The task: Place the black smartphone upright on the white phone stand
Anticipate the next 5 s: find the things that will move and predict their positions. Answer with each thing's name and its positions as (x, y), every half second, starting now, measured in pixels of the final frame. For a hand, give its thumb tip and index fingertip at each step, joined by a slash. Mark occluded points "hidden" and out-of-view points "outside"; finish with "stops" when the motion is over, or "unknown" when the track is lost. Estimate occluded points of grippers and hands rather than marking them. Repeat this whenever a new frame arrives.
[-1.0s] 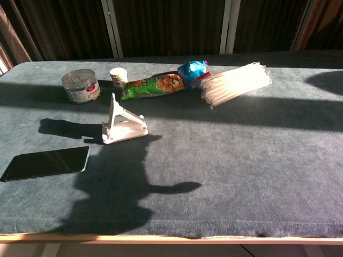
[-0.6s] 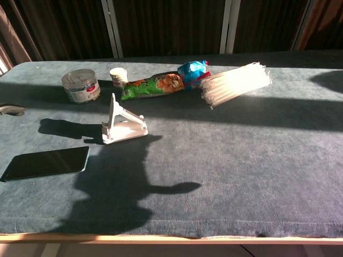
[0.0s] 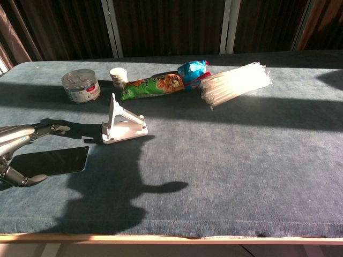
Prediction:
black smartphone: (47, 163) (47, 163) (47, 163) (45, 160) (45, 157) (42, 145) (53, 112) (77, 87) (98, 81) (105, 86) (109, 91)
five-fingered robot hand: (47, 176)/(70, 128) (52, 177)/(72, 138) (51, 177)/(69, 146) (51, 174)/(67, 144) (51, 171)/(66, 142) (48, 157)/(62, 134) (58, 123)/(65, 96) (82, 96)/(81, 69) (102, 87)/(99, 65) (110, 93)/(105, 70) (115, 98)/(109, 75)

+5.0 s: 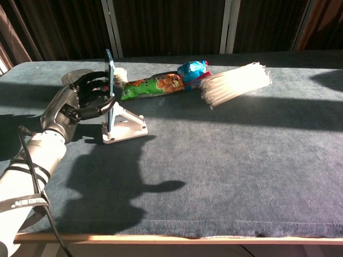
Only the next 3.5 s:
black smartphone: (109, 91) (111, 97) (111, 98) (111, 100) stops
five-fingered robot hand: (115, 98)/(109, 75) (116, 102)/(112, 81) (115, 104)/(111, 83) (115, 106)/(112, 86) (117, 109)/(107, 84) (121, 110)/(103, 79) (91, 105)/(81, 57) outside

